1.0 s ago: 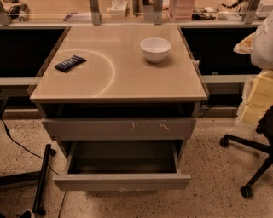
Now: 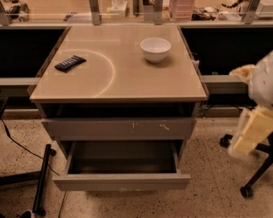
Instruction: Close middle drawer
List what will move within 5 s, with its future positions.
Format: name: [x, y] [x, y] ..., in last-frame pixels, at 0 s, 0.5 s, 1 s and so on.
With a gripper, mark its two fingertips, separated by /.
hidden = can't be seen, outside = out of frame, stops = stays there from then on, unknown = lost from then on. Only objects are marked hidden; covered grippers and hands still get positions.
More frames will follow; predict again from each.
gray drawer: [122, 163] [122, 163] [122, 163] [122, 163] [122, 163] [122, 163] [122, 163] [122, 163] [122, 161] [123, 156] [123, 149]
robot gripper: [230, 74]/[234, 154] [209, 119]/[207, 188] [186, 157]/[177, 210] [178, 169]/[172, 204] [170, 181]/[167, 199] [167, 189]/[166, 194] [172, 189]/[173, 193] [176, 188]/[177, 191] [176, 183]/[177, 187] [174, 174]/[175, 178] [172, 165]/[174, 169]

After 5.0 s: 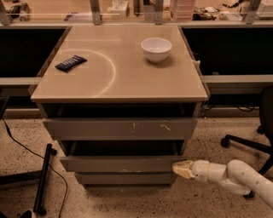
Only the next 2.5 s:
robot gripper: [172, 165]/[174, 169] [170, 161]/[171, 165] [173, 166]/[174, 170] [178, 173]/[178, 178] [178, 172]/[176, 180] [178, 172]/[173, 182]

